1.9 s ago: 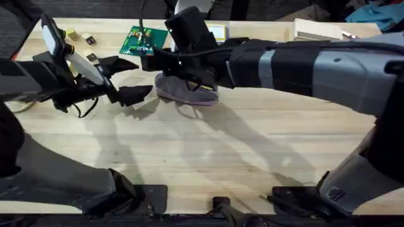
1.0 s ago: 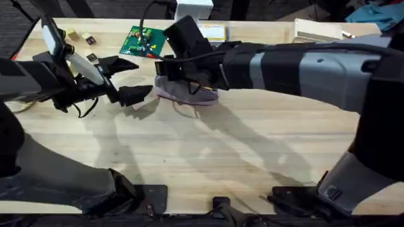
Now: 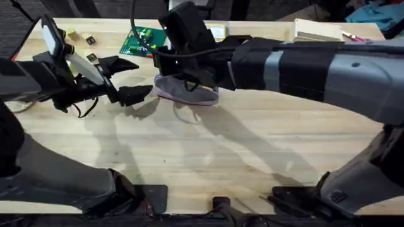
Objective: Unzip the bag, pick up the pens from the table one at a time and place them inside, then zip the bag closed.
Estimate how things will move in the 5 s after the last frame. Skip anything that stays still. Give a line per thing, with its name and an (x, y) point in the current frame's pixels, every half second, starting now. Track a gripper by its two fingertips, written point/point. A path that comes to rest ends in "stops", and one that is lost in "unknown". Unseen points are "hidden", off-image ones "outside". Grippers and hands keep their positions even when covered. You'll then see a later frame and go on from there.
robot's left gripper: (138, 65)/(151, 83) (138, 65)/(151, 83) (138, 65)/(151, 83) (138, 65)/(151, 83) (138, 65)/(151, 83) (138, 65)/(151, 83) (148, 65)/(160, 83) (156, 63)/(167, 84) (163, 74)/(163, 74) stops
robot's right gripper: (163, 57)/(163, 57) (148, 56)/(177, 53) (152, 61)/(182, 56) (148, 67)/(177, 62) (159, 70)/(172, 67) (165, 68)/(165, 68) (165, 66)/(165, 66) (164, 65)/(164, 65) (164, 65)/(164, 65) (175, 65)/(175, 65) (195, 64)/(195, 64)

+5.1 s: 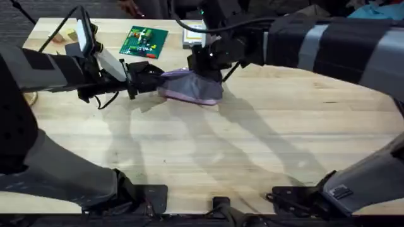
robot's right gripper: (198, 64)/(198, 64) (245, 56)/(245, 56) (255, 56)/(255, 56) (217, 48)/(250, 42) (187, 44)/(222, 47) (166, 53)/(200, 58) (162, 65)/(193, 61) (170, 67)/(194, 62) (178, 66)/(188, 64) (187, 62)/(187, 62) (212, 65)/(212, 65)

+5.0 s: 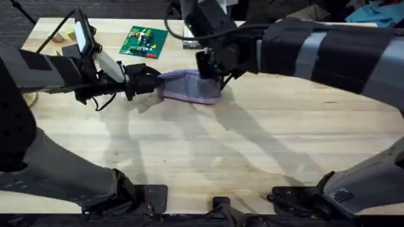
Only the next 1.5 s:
robot's right gripper: (212, 65)/(212, 65) (247, 67)/(247, 67) (238, 56)/(259, 53) (228, 55)/(263, 50)

